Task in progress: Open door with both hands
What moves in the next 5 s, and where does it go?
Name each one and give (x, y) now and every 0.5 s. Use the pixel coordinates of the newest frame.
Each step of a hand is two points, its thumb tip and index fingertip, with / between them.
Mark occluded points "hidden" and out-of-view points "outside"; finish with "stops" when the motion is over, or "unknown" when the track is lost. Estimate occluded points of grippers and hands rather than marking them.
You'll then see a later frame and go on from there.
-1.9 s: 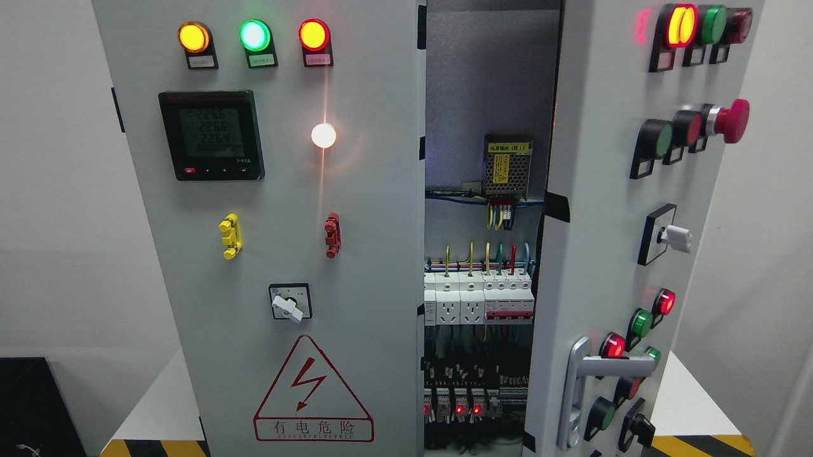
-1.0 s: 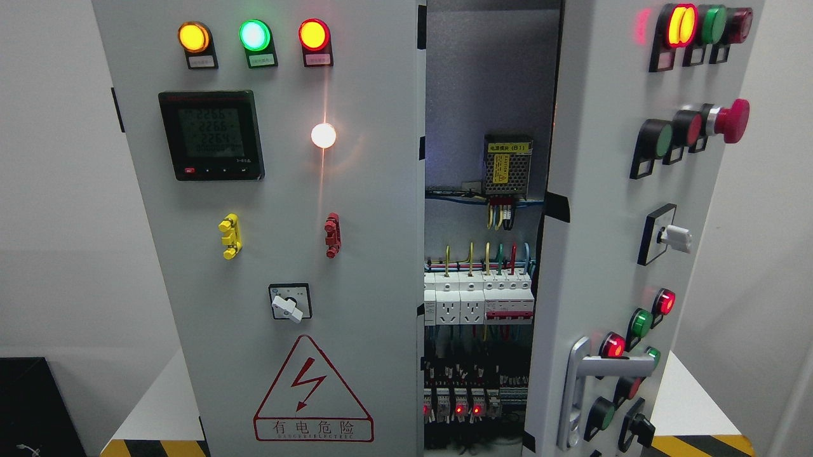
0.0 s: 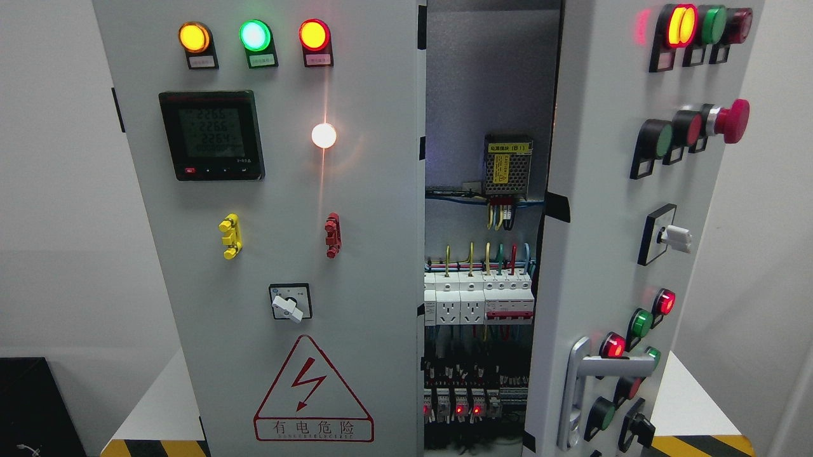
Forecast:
left robot hand: outside outside outside outside (192, 435)/(277, 394) (177, 369)/(279, 330) (178, 294)/(293, 265) (224, 242)/(342, 227) (316, 205)/(427, 209) (418, 174)/(517, 200) (487, 165)/(561, 202)

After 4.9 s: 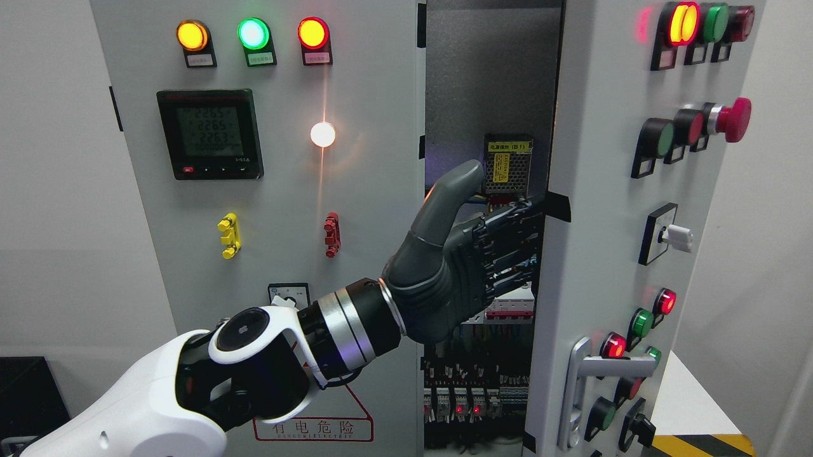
grey cabinet door with handle and buttons: (639, 226) (644, 226) (676, 228) (719, 230) (738, 232) (750, 233) (756, 234) (761, 235) stops
left robot hand: (479, 165)/(556, 201) (526, 166)/(579, 211) (576, 177)/(637, 221) (635, 194)/(717, 238) (707, 205)/(767, 253) (781, 214)/(805, 265) (802, 224)/(812, 277) (809, 235)/(812, 289) (812, 239)/(812, 293) (812, 232)/(812, 286) (809, 214)/(812, 270)

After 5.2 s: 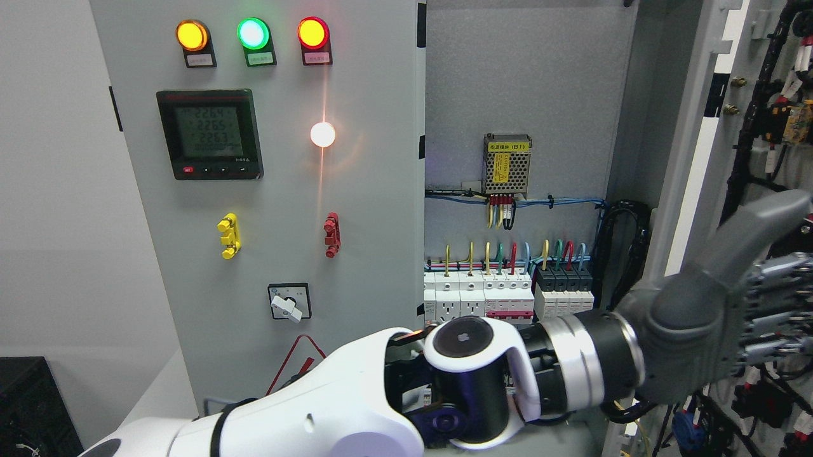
left robot hand: (805, 198)/(812, 258) (564, 245)/(658, 292) (440, 345)/(515, 380) outside outside outside outside outside outside outside outside

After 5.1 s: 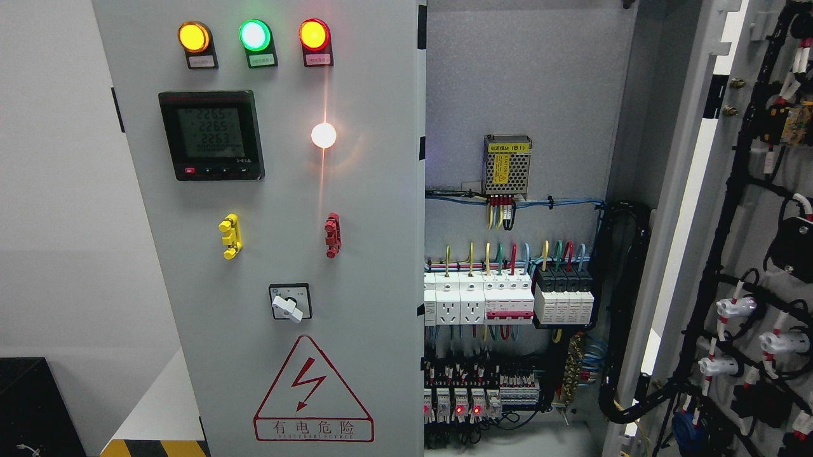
right robot hand: outside outside outside outside outside (568, 456)/(523, 449) (543, 447)/(503, 378) (515, 367)/(483, 316) (494, 313)/(470, 275) (484, 287)/(461, 258) (474, 264)/(452, 244)

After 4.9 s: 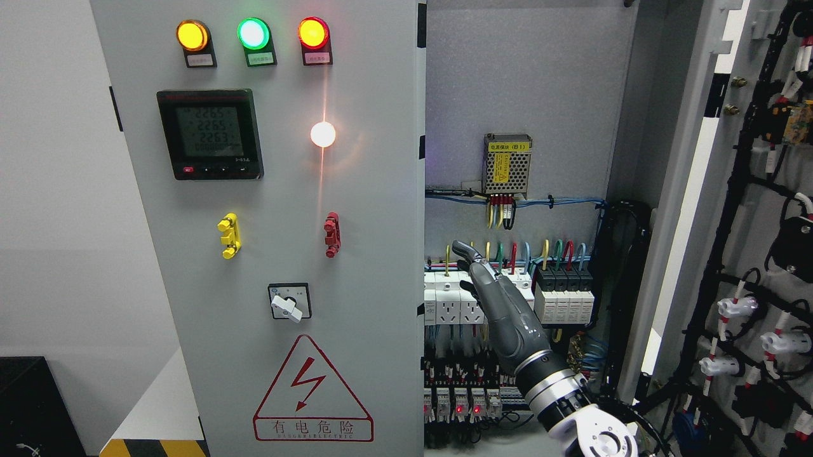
right robot hand: (475, 265)/(453, 245) (470, 257)/(446, 242) (465, 248)/(438, 240) (461, 240)/(431, 236) (462, 232)/(429, 227) (471, 225)/(434, 225) (479, 224)/(438, 225) (479, 224)/(437, 227) (476, 221)/(432, 222) (473, 217)/(425, 218) (471, 219)/(419, 220)

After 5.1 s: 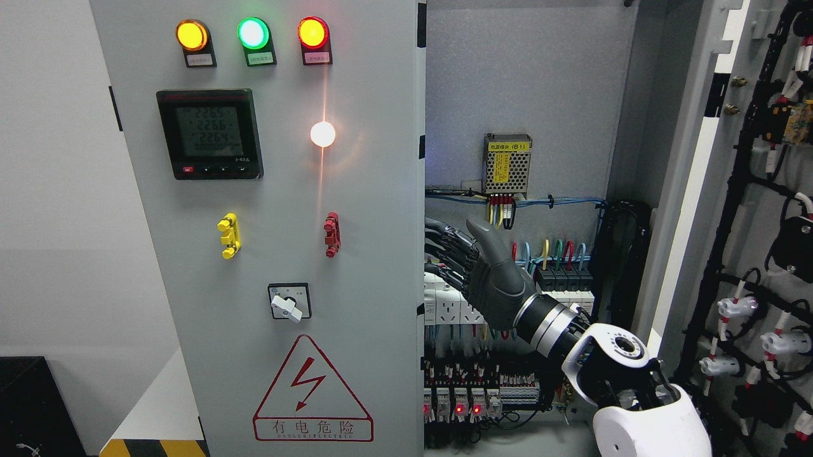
robot's right hand: (433, 239) (433, 235) (435, 235) (433, 234) (427, 237) (424, 237) (424, 239) (420, 242) stops

